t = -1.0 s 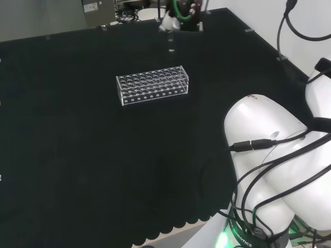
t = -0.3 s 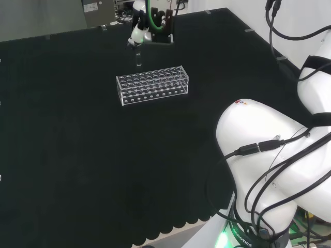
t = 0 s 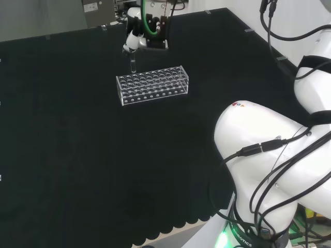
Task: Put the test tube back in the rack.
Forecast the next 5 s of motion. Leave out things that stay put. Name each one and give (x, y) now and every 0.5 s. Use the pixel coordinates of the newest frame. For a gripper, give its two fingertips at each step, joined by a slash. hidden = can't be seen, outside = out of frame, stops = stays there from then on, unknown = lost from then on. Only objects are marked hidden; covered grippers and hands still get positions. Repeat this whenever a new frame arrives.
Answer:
clear test tube: (132, 61) (128, 67) (129, 69) (127, 69) (128, 70) (123, 74) (123, 76) (125, 78) (124, 80) (124, 83) (124, 85)
robot gripper: (128, 53)/(135, 49) (124, 60)/(131, 56) (124, 62)/(131, 58) (122, 62)/(129, 58) (124, 62)/(131, 58) (119, 66)/(126, 62) (119, 68)/(127, 64) (122, 70)/(129, 66) (121, 73)/(128, 69) (121, 75)/(128, 71) (121, 78)/(128, 74)

